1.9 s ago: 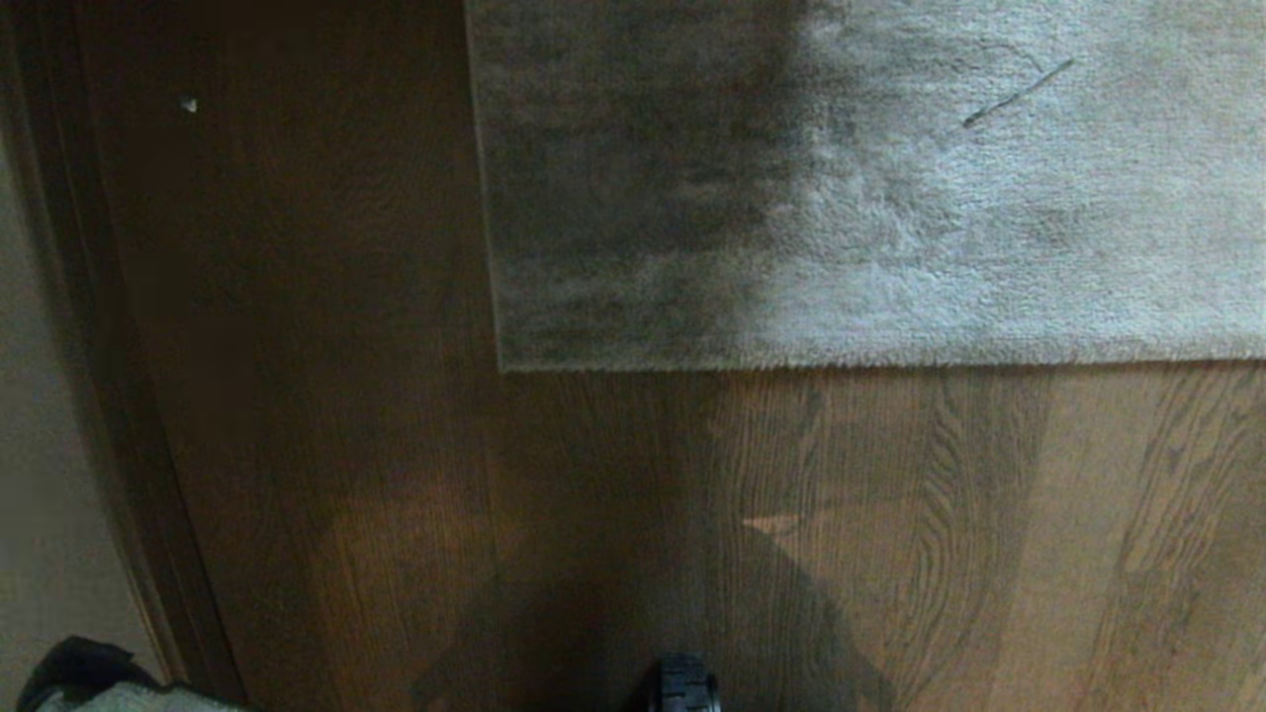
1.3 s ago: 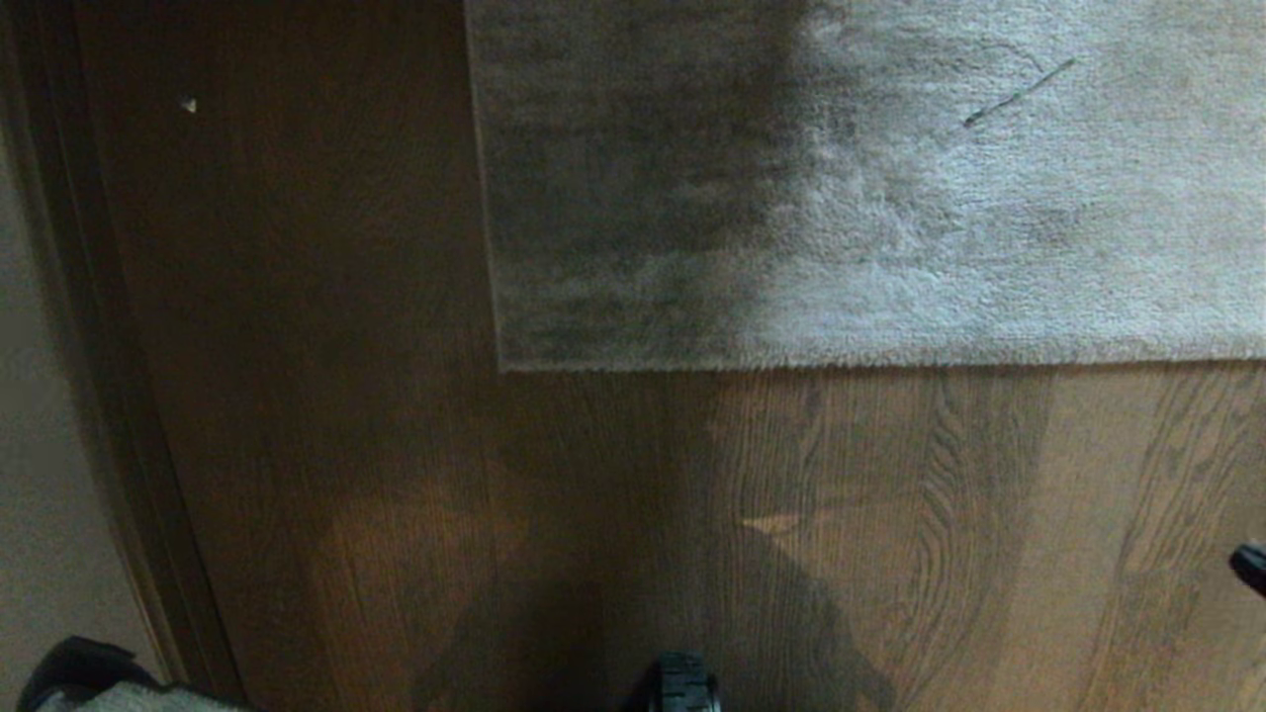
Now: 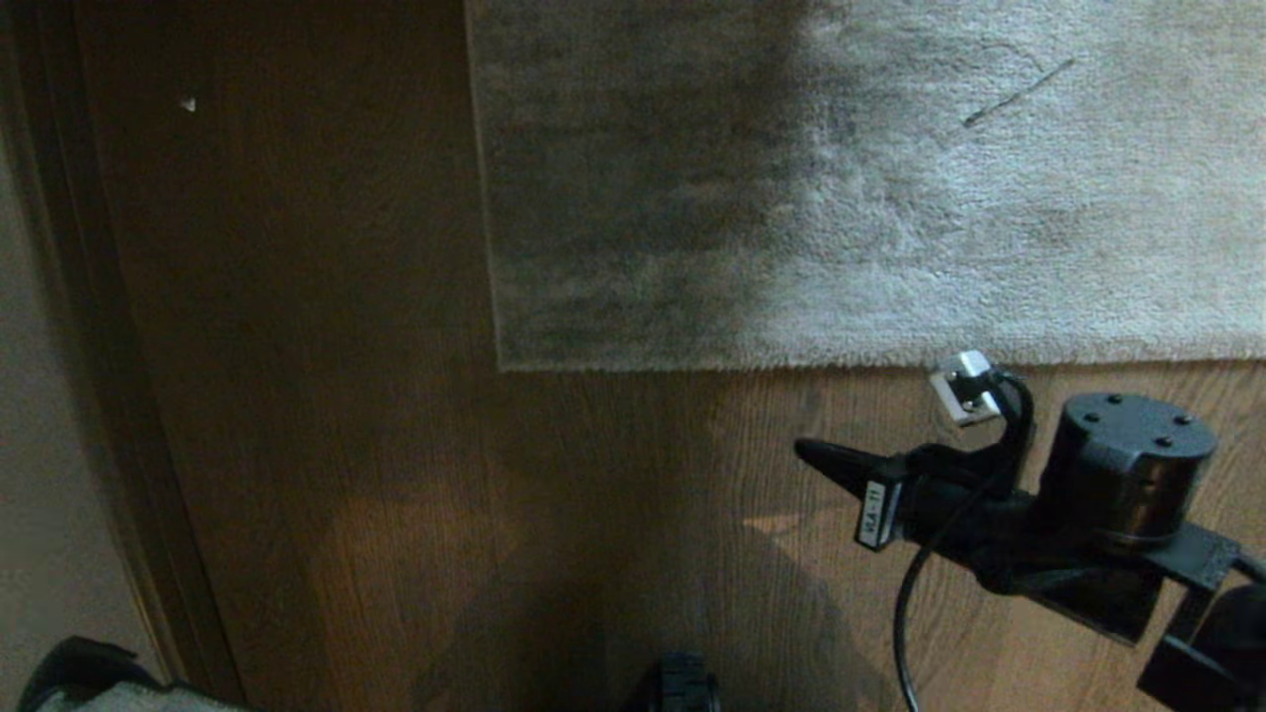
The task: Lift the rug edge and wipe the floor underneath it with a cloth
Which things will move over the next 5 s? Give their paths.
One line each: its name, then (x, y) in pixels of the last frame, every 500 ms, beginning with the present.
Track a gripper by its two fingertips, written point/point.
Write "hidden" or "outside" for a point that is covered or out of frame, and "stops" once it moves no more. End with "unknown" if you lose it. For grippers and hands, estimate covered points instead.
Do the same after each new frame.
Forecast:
robot's right gripper: (773, 449)/(775, 449) (722, 454)/(757, 448) (720, 449)/(786, 451) (729, 439)/(807, 449) (739, 389)/(816, 412) (723, 343)/(792, 375) (687, 332)/(753, 367) (653, 349)/(718, 385) (637, 342)/(702, 378) (629, 348)/(691, 383) (630, 315)/(691, 353)

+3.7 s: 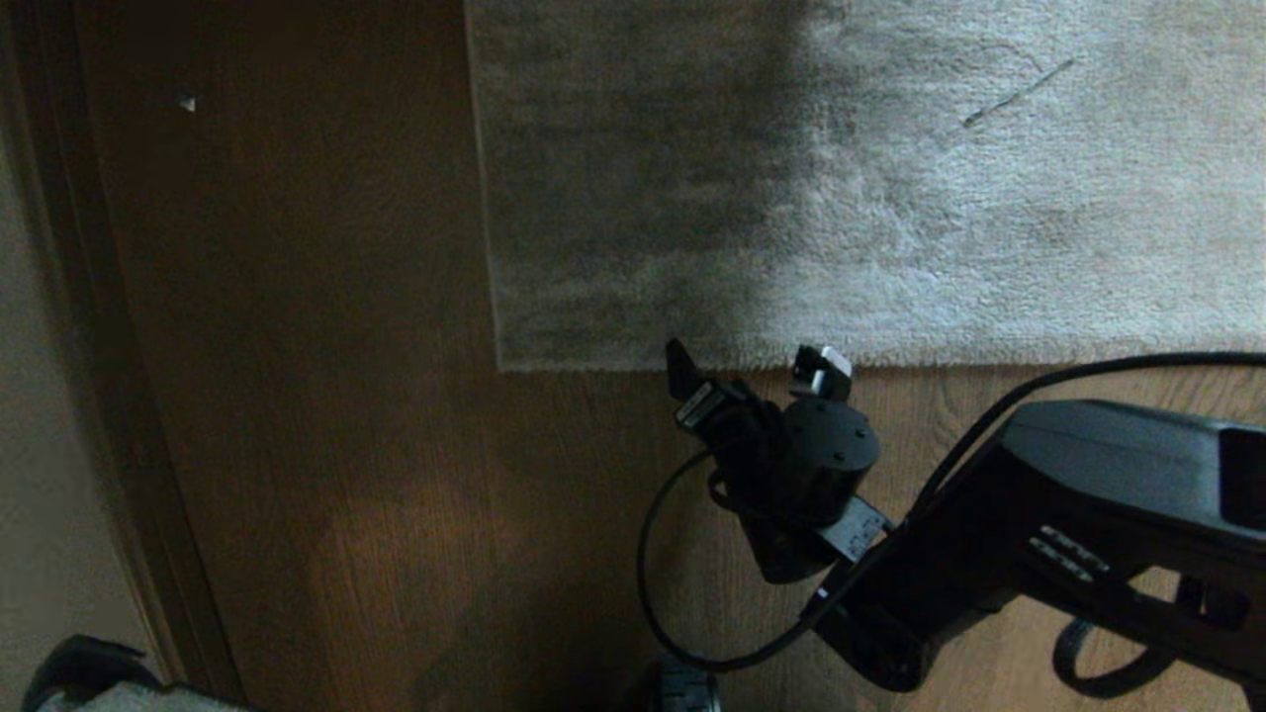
robot's right gripper: (646, 345)/(711, 382) (633, 351)/(697, 387) (626, 335)/(688, 371) (631, 298)/(693, 337) (632, 270)/(695, 311) (611, 257)/(682, 298) (580, 291)/(661, 328) (606, 271)/(672, 321) (600, 246)/(657, 303) (565, 236)/(621, 295) (560, 252)/(612, 303)

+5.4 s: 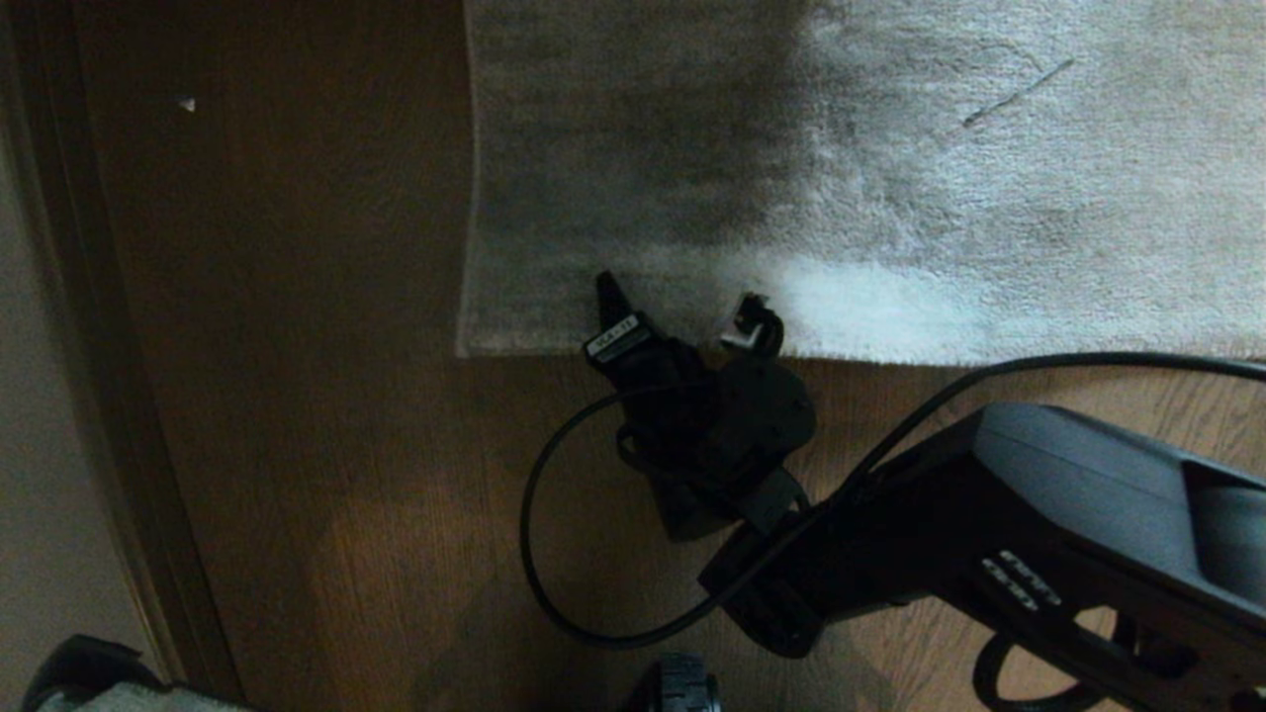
grey rug: (866, 180) (868, 176) (874, 173) (898, 162) (941, 153) (970, 145) (977, 142) (980, 142) (989, 140) (998, 139) (1000, 138)
light grey cloth: (119, 692) (119, 692) (119, 692) (119, 692) (119, 692) (119, 692) (119, 692) (122, 685) (131, 664) (139, 642) (227, 599)
robot's left gripper: outside outside outside outside outside outside outside outside outside (34, 688)/(45, 691) (170, 605)/(177, 608)
robot's right gripper: (575, 276)/(600, 299) (586, 285)/(592, 291) (606, 262)/(612, 269) (667, 192)/(672, 201) (734, 103)/(738, 116) (775, 55)/(777, 70) (797, 28)/(798, 45) (793, 45)/(794, 62) (797, 37)/(798, 55) (821, 12)/(820, 30) (826, 5)/(826, 23)

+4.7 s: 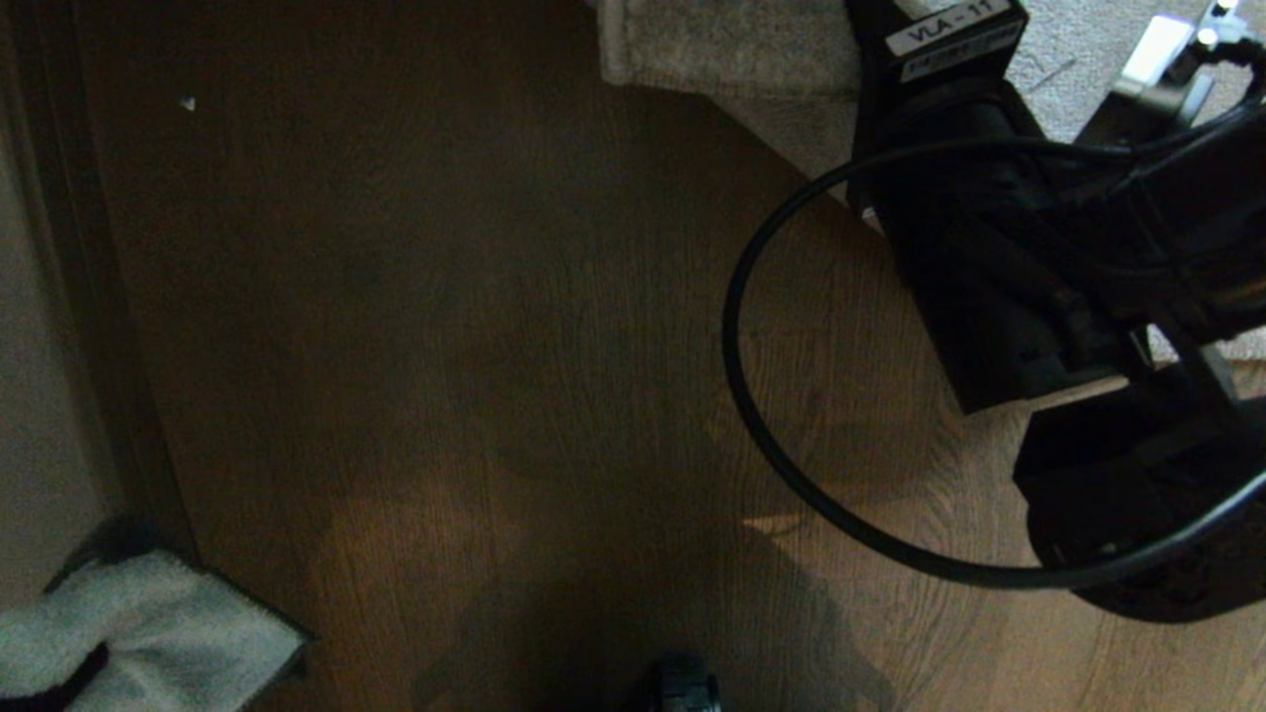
light grey cloth: (142, 635) (270, 581) (397, 527) (521, 472) (588, 403) (655, 334) (662, 253) (608, 213) (557, 200) (510, 193) (494, 330)
robot's left gripper: (78, 649)/(88, 651) (219, 593)/(226, 597) (365, 539)/(370, 544) (504, 453)/(510, 457) (585, 359)/(591, 361) (641, 330)/(647, 331) (648, 244)/(654, 244) (585, 207)/(591, 207) (559, 213)/(564, 212) (487, 183)/(493, 182) (470, 315)/(476, 316)

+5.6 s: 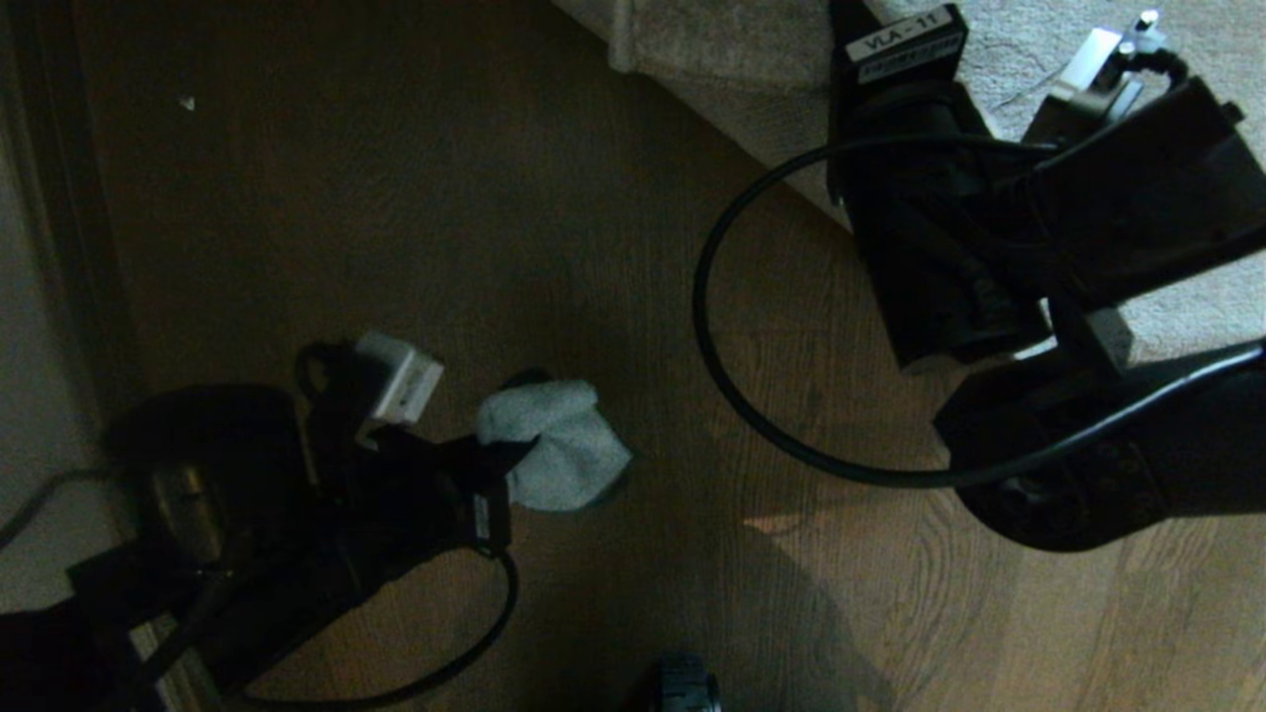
light grey cloth: (550, 445) (611, 400) (672, 356) (597, 289) (499, 250) (466, 275) (527, 352) (596, 399) (629, 324) (581, 256) (474, 233)
robot's left gripper: (528, 434)/(534, 437) (615, 392)/(621, 394) (651, 346)/(657, 347) (585, 273)/(590, 273) (468, 223)/(473, 222) (414, 283)/(420, 283) (478, 402)/(484, 403) (577, 388)/(583, 389) (648, 311)/(654, 312) (565, 250)/(570, 249) (450, 205)/(455, 204)
robot's right gripper: (816, 16)/(817, 32) (813, 26)/(814, 42) (814, 32)/(814, 47) (815, 31)/(815, 46) (817, 28)/(818, 43) (820, 24)/(821, 39) (821, 22)/(822, 38) (831, 19)/(831, 34) (851, 11)/(851, 27) (856, 5)/(855, 21) (863, 2)/(862, 18)

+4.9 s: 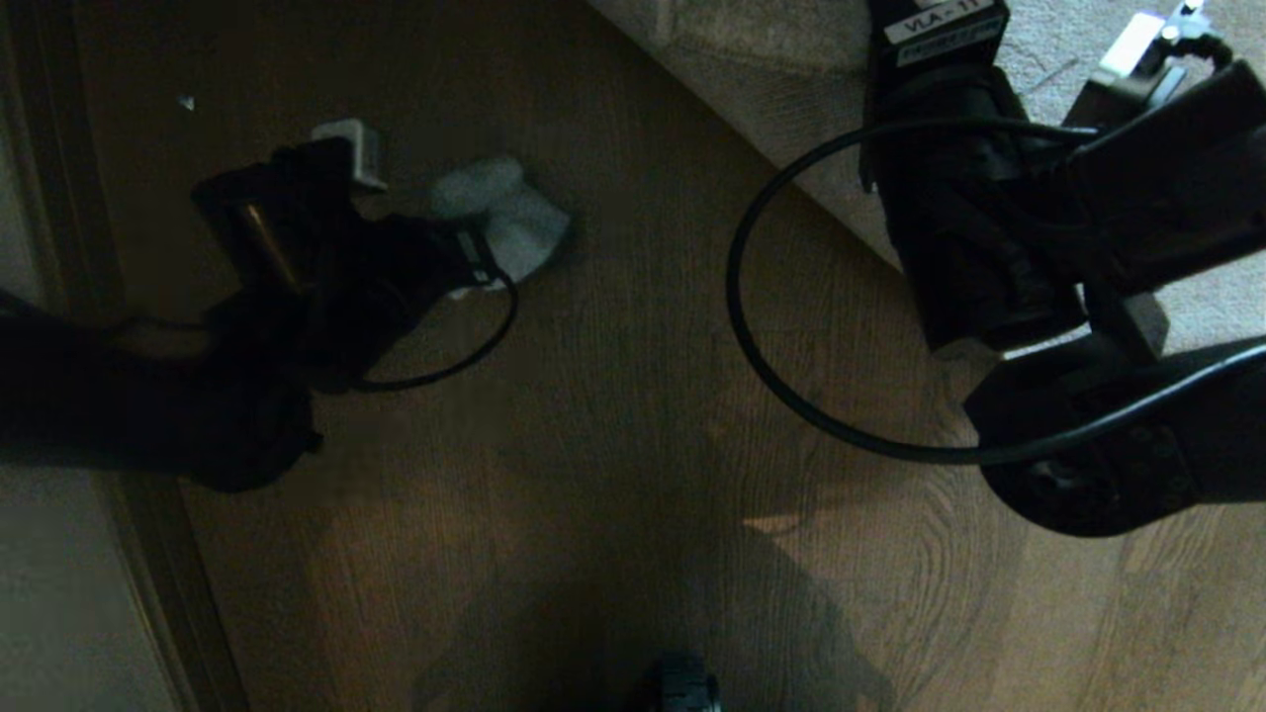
light grey cloth: (494, 223) (417, 259) (451, 392) (545, 448) (627, 372) (655, 277) (599, 234) (536, 194) (478, 175) (429, 214) (405, 279)
robot's left gripper: (478, 215)/(483, 214) (400, 248)/(406, 247) (423, 386)/(429, 387) (522, 442)/(528, 443) (607, 359)/(613, 360) (644, 266)/(649, 266) (583, 201)/(588, 200) (518, 170)/(524, 169) (445, 149)/(451, 148) (406, 187)/(412, 186) (361, 336)/(367, 335)
robot's right gripper: (861, 4)/(861, 20) outside/(869, 13) outside/(877, 9) (877, 1)/(875, 18) (874, 7)/(873, 23) (867, 15)/(866, 30) (865, 18)/(864, 34) (867, 16)/(866, 32) (865, 22)/(864, 38) (865, 25)/(864, 40) (843, 41)/(844, 56)

